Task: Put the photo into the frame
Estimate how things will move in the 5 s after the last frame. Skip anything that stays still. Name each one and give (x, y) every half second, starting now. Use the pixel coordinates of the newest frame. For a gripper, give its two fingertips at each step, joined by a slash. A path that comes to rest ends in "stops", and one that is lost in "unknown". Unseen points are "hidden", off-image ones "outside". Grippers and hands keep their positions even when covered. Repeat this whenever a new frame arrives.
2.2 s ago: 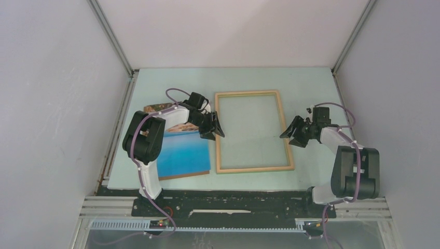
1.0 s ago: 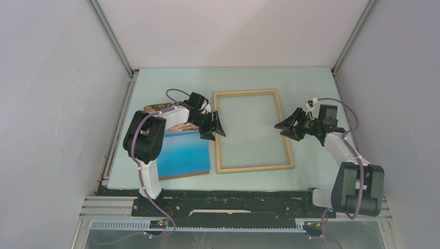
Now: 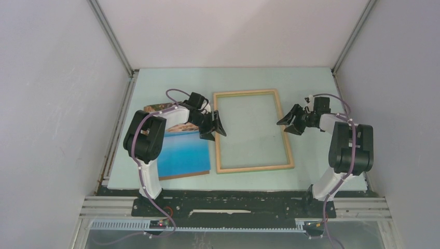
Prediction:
robot's left gripper: (216, 140)/(226, 135) (215, 140)/(225, 136) (215, 140)/(226, 135) (209, 135)/(221, 128) (188, 116)/(200, 107) (183, 108)/(193, 99) (184, 109)/(194, 100) (185, 109)/(194, 99) (195, 121)/(201, 109) (216, 125)/(221, 113) (224, 121)/(225, 110)
robot's right gripper: (277, 123)/(283, 129) (267, 124)/(270, 131) (279, 130)/(287, 137) (263, 137)/(276, 140) (211, 144)/(223, 146) (213, 155)/(221, 155) (216, 154)/(222, 154) (216, 154)/(219, 153) (222, 152)/(222, 152) (221, 149)/(221, 149) (221, 148)/(221, 148)

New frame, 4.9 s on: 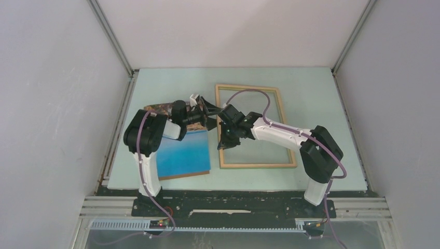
wooden picture frame: (253, 125) (252, 125) (252, 125) (252, 125) (252, 125) (251, 125) (248, 124) (247, 123) (246, 123) (244, 124) (243, 125)
robot's right gripper: (221, 148)/(221, 148) (220, 147)/(220, 147) (222, 143)/(236, 142) (277, 122)/(289, 127) (284, 126)/(292, 132) (281, 129)/(286, 132) (277, 131)/(282, 134) (276, 129)/(283, 133) (274, 131)/(278, 133) (271, 132)/(275, 134) (268, 131)/(275, 134)

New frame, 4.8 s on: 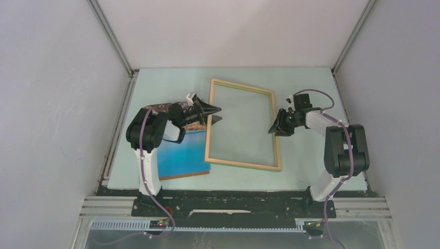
wooden picture frame: (243, 124) (241, 127) (242, 128) (247, 127) (250, 126) (249, 128) (249, 128) (250, 128) (262, 126) stops
robot's left gripper: (222, 116)/(221, 109) (219, 127)/(222, 116) (215, 133)/(227, 125) (221, 128)/(237, 123) (215, 125)/(230, 121) (205, 116)/(221, 112) (202, 111)/(217, 109) (204, 112)/(219, 109) (205, 112)/(219, 109) (200, 112)/(214, 108) (181, 122)/(189, 108)
robot's right gripper: (269, 132)/(274, 134) (270, 129)/(279, 133) (275, 132)/(285, 136) (280, 135)/(289, 139) (281, 132)/(290, 137) (283, 135)/(291, 140) (284, 137)/(291, 140) (283, 142)/(288, 144) (295, 140)/(301, 144) (283, 130)/(294, 134) (222, 142)/(230, 145)

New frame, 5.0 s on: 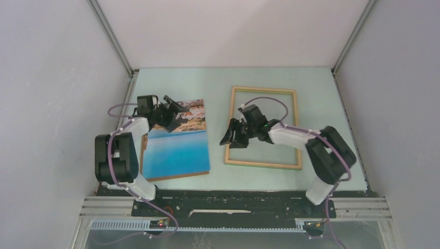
seaside photo: (175, 137) (175, 137) (175, 137) (174, 136) (174, 137) (174, 136) (207, 132) (251, 128) (294, 124) (286, 117) (275, 108)
robot's left gripper: (181, 124)/(188, 110) (184, 130)/(189, 114) (184, 130)/(189, 115) (184, 130)/(189, 115) (185, 130)/(190, 115) (182, 121)/(190, 107) (180, 103)/(193, 95) (182, 105)/(195, 97) stops
robot's right gripper: (221, 143)/(229, 147) (204, 148)/(211, 151) (202, 148)/(209, 152) (197, 146)/(202, 150) (194, 143)/(197, 146) (194, 141)/(194, 141) (217, 124)/(217, 124) (284, 129)/(284, 129) (300, 126)/(300, 126) (285, 117)/(285, 117) (288, 110)/(288, 110)

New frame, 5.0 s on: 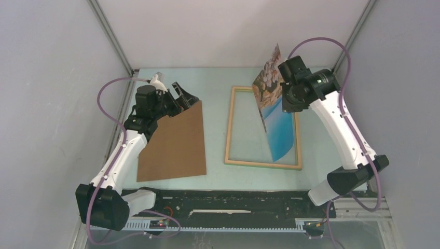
seaside photo: (274, 107) (289, 112) (288, 118) (279, 122) (273, 123) (271, 124) (272, 125) (268, 125) (266, 125) stops
robot's left gripper: (185, 106)/(198, 99) (185, 106)/(198, 99) (185, 106)/(198, 99) (186, 106)/(199, 99) (186, 106)/(199, 99) (186, 107)/(199, 100) (187, 107)/(200, 100) (187, 107)/(200, 100) (187, 107)/(200, 100) (188, 108)/(200, 101) (171, 113)/(185, 104)
robot's right gripper: (290, 110)/(290, 110) (307, 113)/(307, 113) (280, 120)/(280, 120) (257, 120)/(257, 120) (255, 121)/(255, 121) (258, 119)/(258, 119) (259, 124)/(259, 124) (245, 129)/(255, 128) (235, 124)/(249, 126) (225, 134)/(237, 137) (200, 147)/(211, 150)

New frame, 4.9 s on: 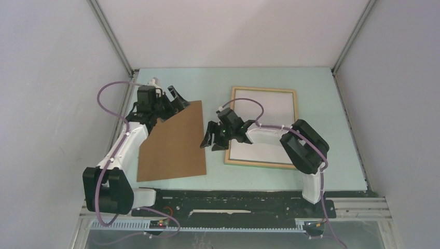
brown backing board: (173, 139) (173, 139) (173, 139) (174, 139) (177, 136) (184, 131) (200, 132) (208, 132) (213, 130) (213, 128) (219, 125)
robot's left gripper: (174, 112)/(188, 104) (135, 129)/(146, 115) (129, 148)/(138, 133) (139, 143)/(145, 127) (145, 136)/(151, 121) (154, 130)/(159, 117) (169, 129)/(175, 116) (180, 130)/(184, 117) (181, 130)/(185, 118) (187, 133)/(189, 119) (186, 127)/(190, 115)
robot's right gripper: (201, 146)/(211, 149) (198, 147)/(207, 150) (201, 146)/(211, 149) (196, 144)/(205, 147) (198, 144)/(206, 149) (201, 141)/(210, 146) (218, 141)/(227, 146) (229, 140)/(238, 145) (232, 134)/(237, 139) (226, 125)/(227, 126) (236, 123)/(236, 123)

